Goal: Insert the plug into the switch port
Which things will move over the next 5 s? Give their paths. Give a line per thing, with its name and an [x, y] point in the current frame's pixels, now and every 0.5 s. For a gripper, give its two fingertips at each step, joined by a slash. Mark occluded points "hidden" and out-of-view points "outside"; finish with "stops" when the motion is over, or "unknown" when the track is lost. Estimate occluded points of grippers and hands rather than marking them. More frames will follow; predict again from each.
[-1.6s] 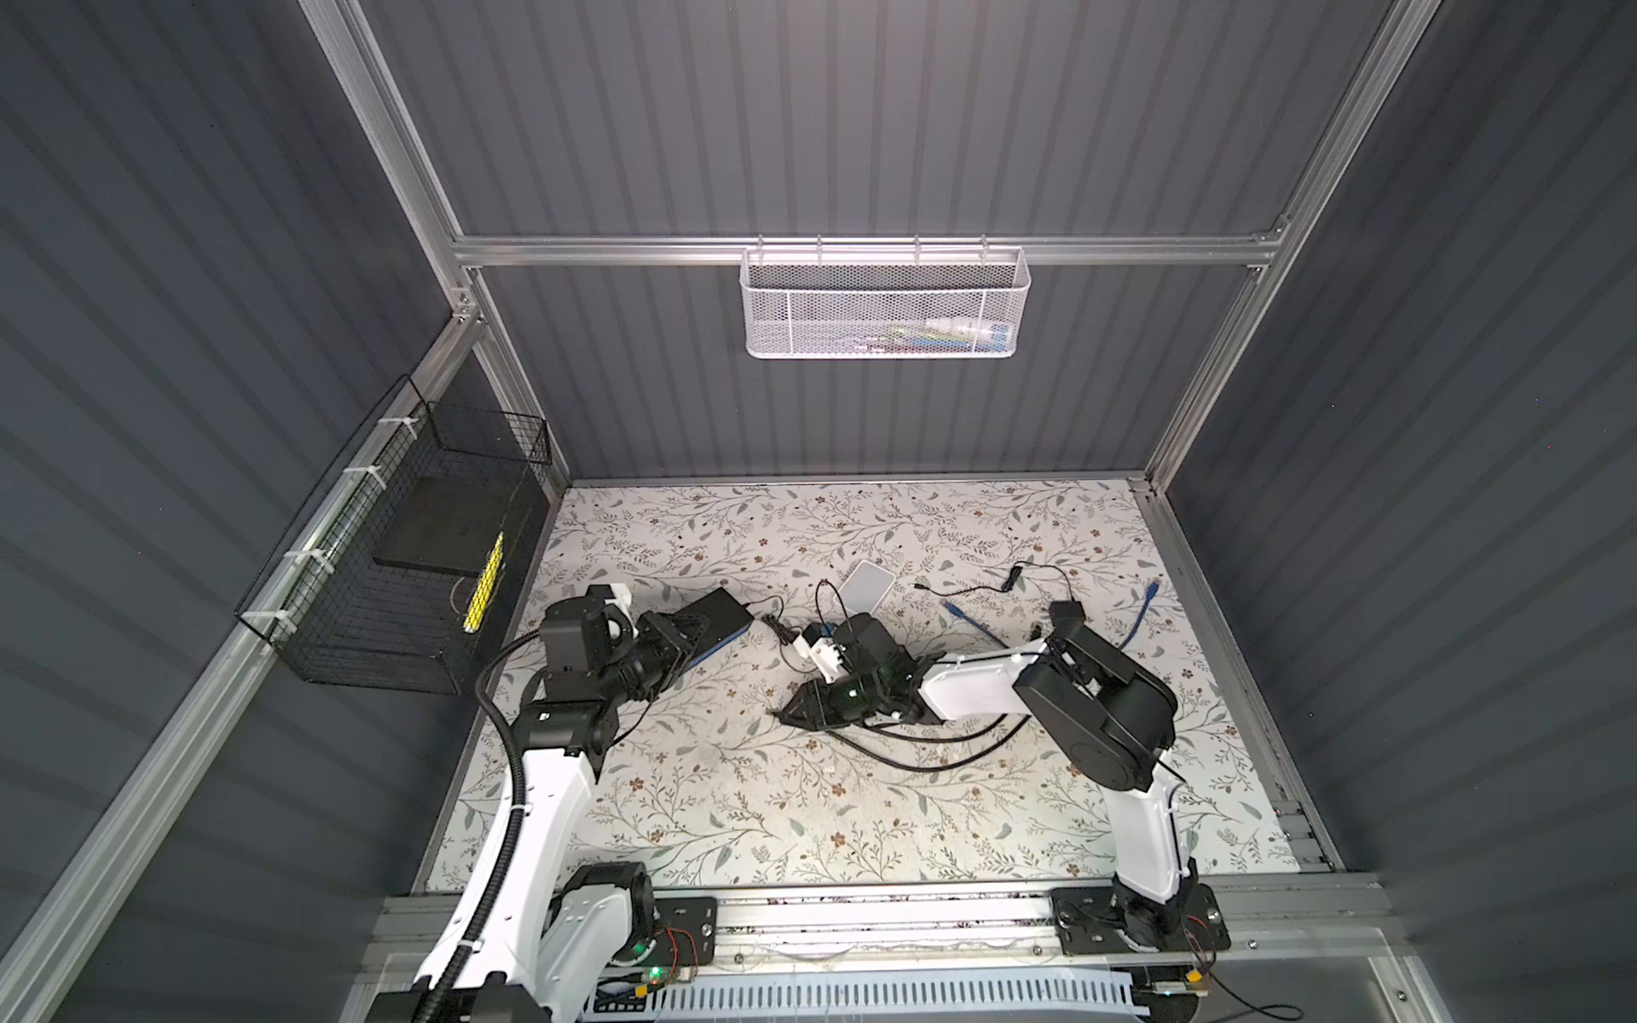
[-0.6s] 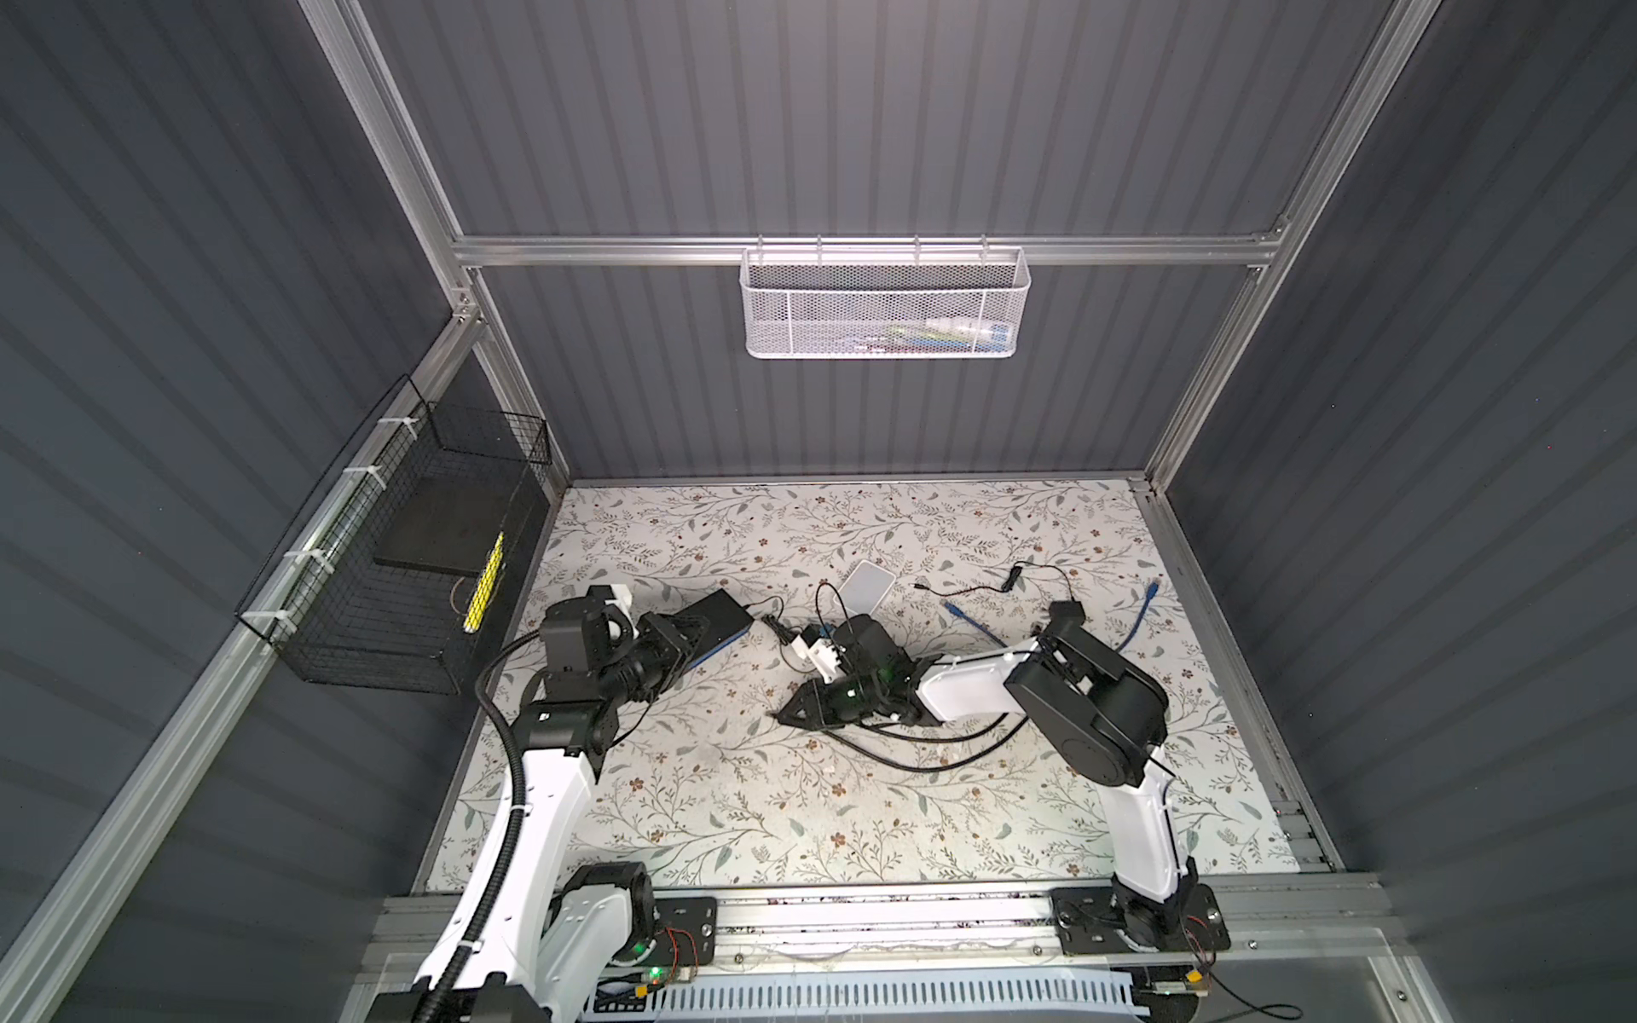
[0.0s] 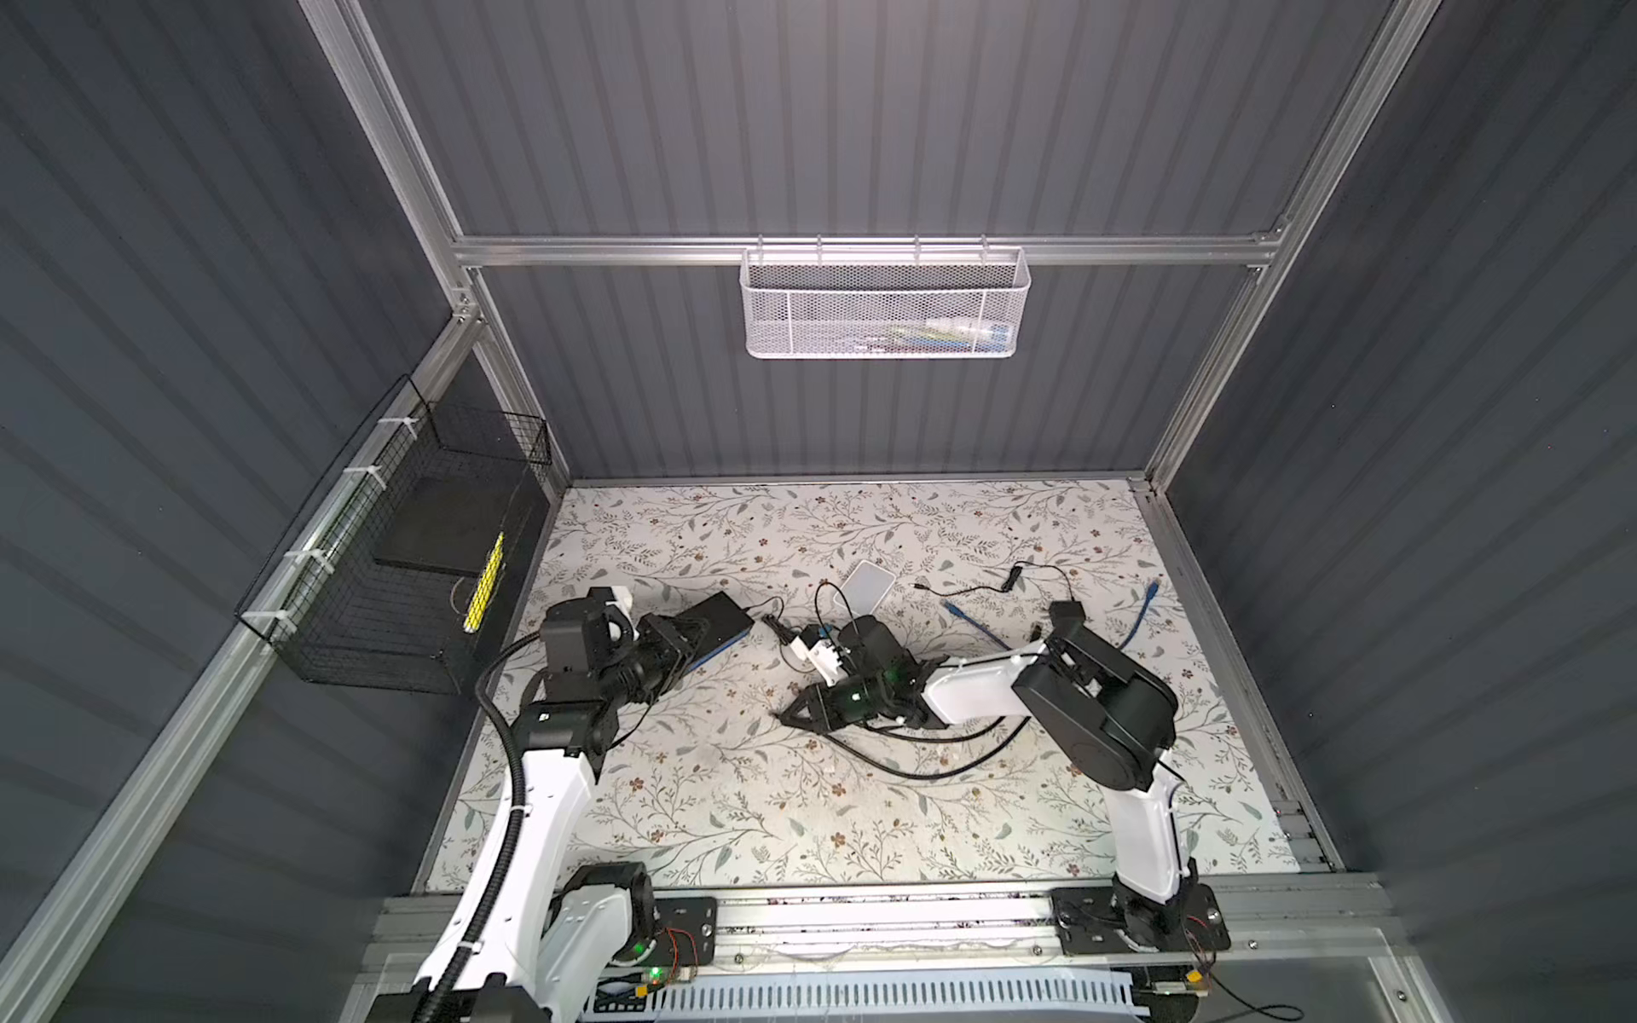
black network switch: [708, 629] [708, 625] [707, 621] [706, 616] [706, 616] [706, 614] [703, 611] [700, 609] [696, 607] stops
black ethernet cable: [921, 775] [908, 767] [895, 760] [883, 752] [880, 752] [875, 752] [870, 752] [864, 750] stops
robot's right gripper: [782, 721]/[787, 720] [782, 705]/[786, 698] [763, 668]/[768, 662] [735, 660]/[741, 654] [730, 659]/[735, 652] [724, 660]/[730, 653] [719, 664]/[725, 658] [714, 662]/[720, 655] stops

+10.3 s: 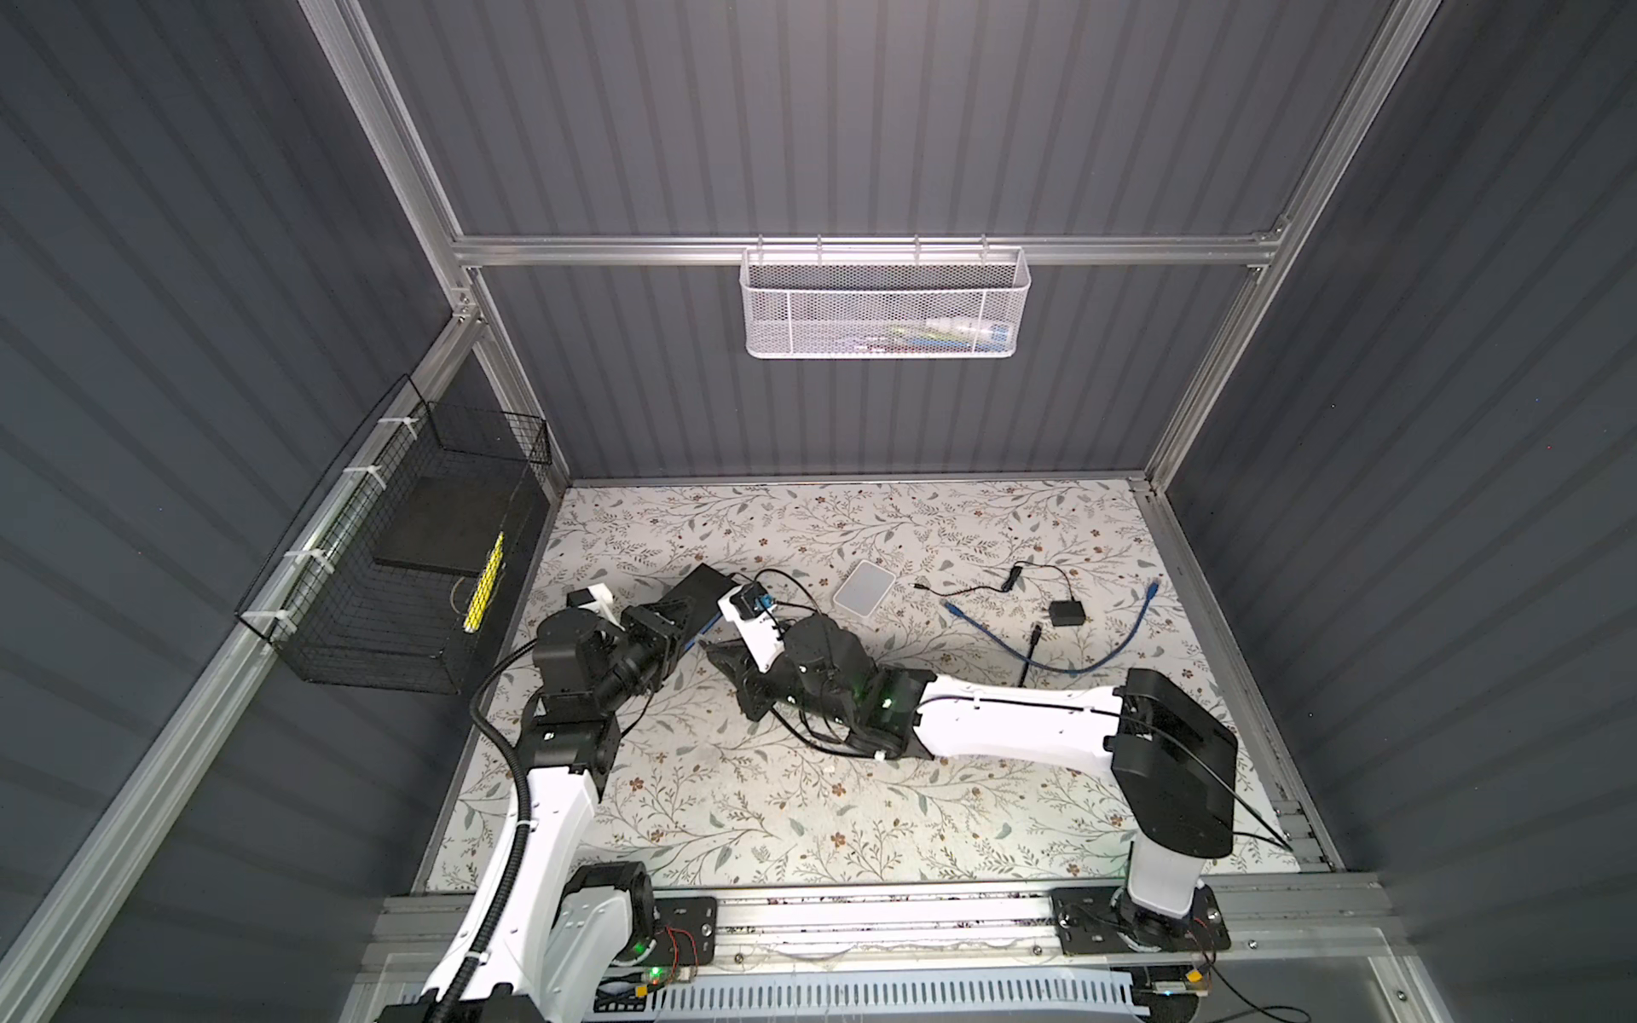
black network switch: [691, 601] [683, 598] [673, 596] [656, 590] [656, 589] [663, 592] [684, 598] [716, 598] [725, 619] [719, 668] [721, 696]
black ethernet cable: [854, 752] [844, 747] [834, 739] [821, 728] [819, 726] [823, 727] [831, 733] [844, 739] [850, 756] [857, 790] [867, 817]
robot's left gripper: [691, 613]/[694, 600] [686, 611]/[689, 598] [680, 610]/[683, 598] [661, 600]/[664, 587] [667, 603]/[672, 591] [672, 609]/[679, 598] [684, 616]/[690, 605] [713, 606]/[720, 595] [719, 616]/[726, 605] [713, 692]/[721, 681] [713, 706]/[720, 695]
robot's right gripper: [709, 655]/[715, 649] [698, 652]/[704, 646] [688, 650]/[693, 643] [668, 637]/[674, 630] [671, 641]/[675, 633] [679, 645]/[683, 637] [688, 653]/[692, 645] [716, 644]/[724, 631] [780, 667]/[795, 647] [824, 703]/[839, 683] [811, 719]/[828, 697]

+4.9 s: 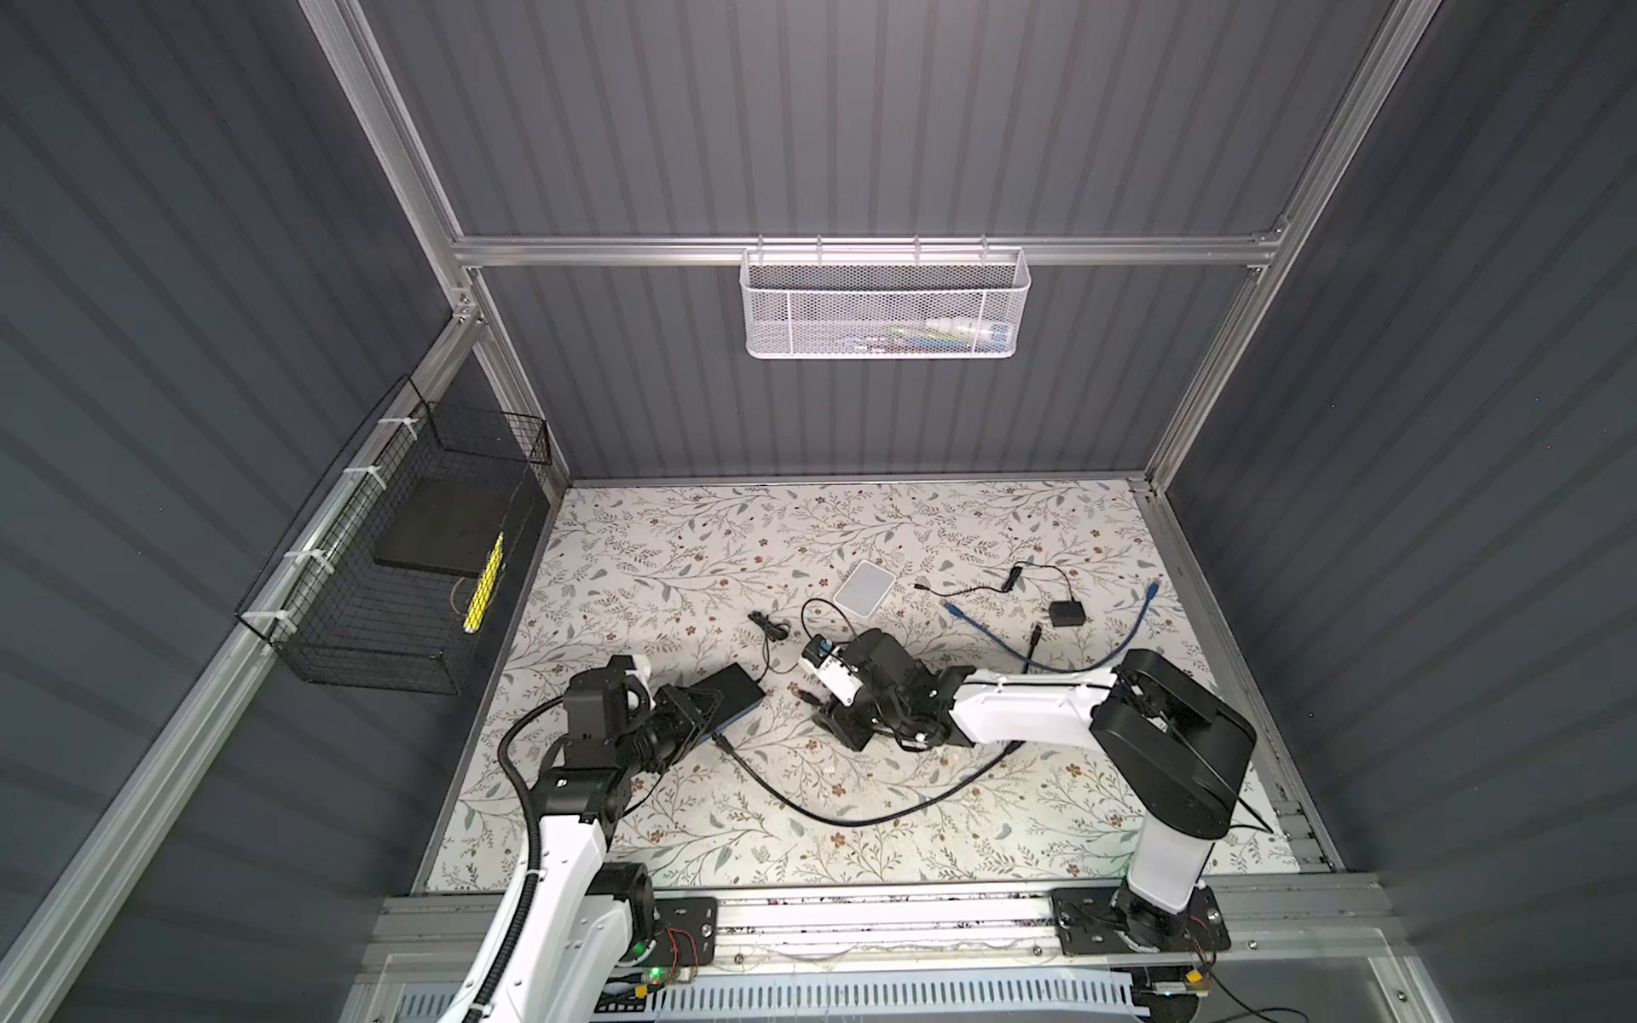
black network switch: [721, 698] [721, 688] [724, 680] [723, 676] [722, 672] [723, 663] [728, 646] [732, 628] [735, 620] stops
black ethernet cable: [867, 818] [864, 813] [864, 813] [864, 811] [864, 809] [866, 803] [868, 789] [871, 775] stops
robot's left gripper: [713, 707]/[720, 695] [713, 697]/[720, 686] [714, 689]/[722, 679] [714, 689]/[722, 678] [715, 685]/[723, 675] [711, 668]/[719, 659] [713, 643]/[718, 635] [727, 629]/[731, 622] stops
robot's right gripper: [815, 721]/[832, 700] [802, 717]/[819, 696] [801, 708]/[816, 691] [802, 709]/[814, 696] [807, 705]/[810, 702] [816, 688]/[818, 686] [811, 676]/[814, 675] [795, 673]/[797, 672] [778, 667]/[780, 666] stops

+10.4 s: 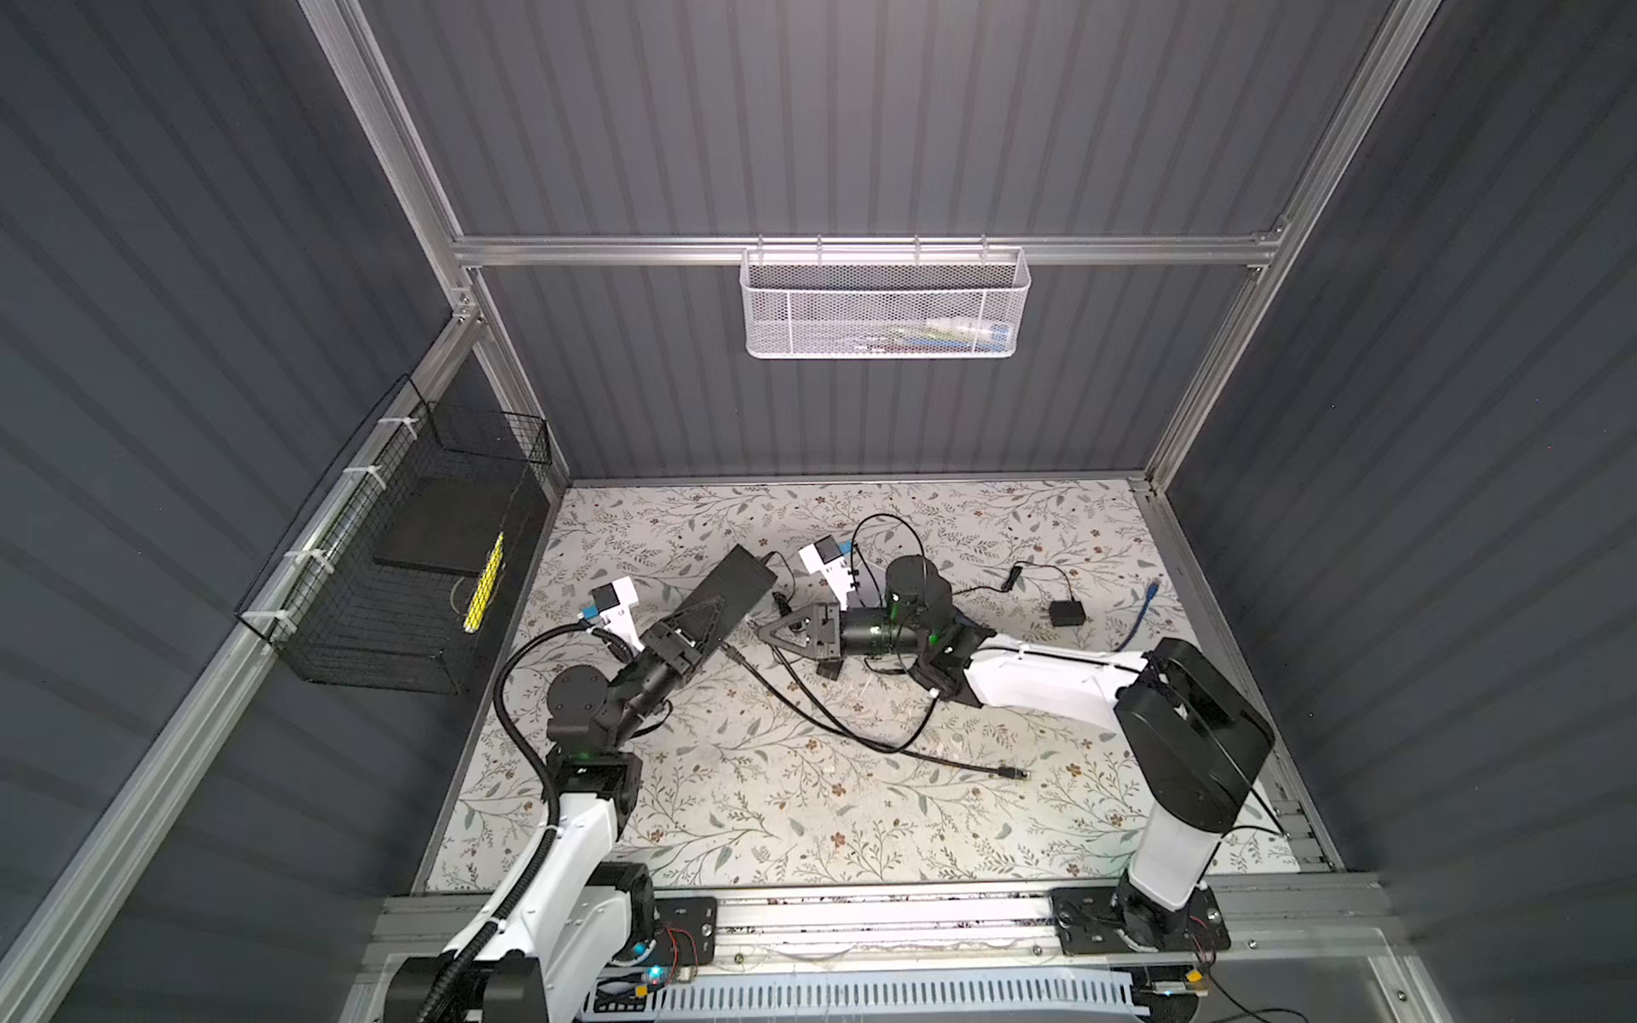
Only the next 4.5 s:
black ethernet cable: [913, 737] [911, 737] [912, 731] [913, 725] [906, 705] [899, 698] [899, 706] [900, 716] stops

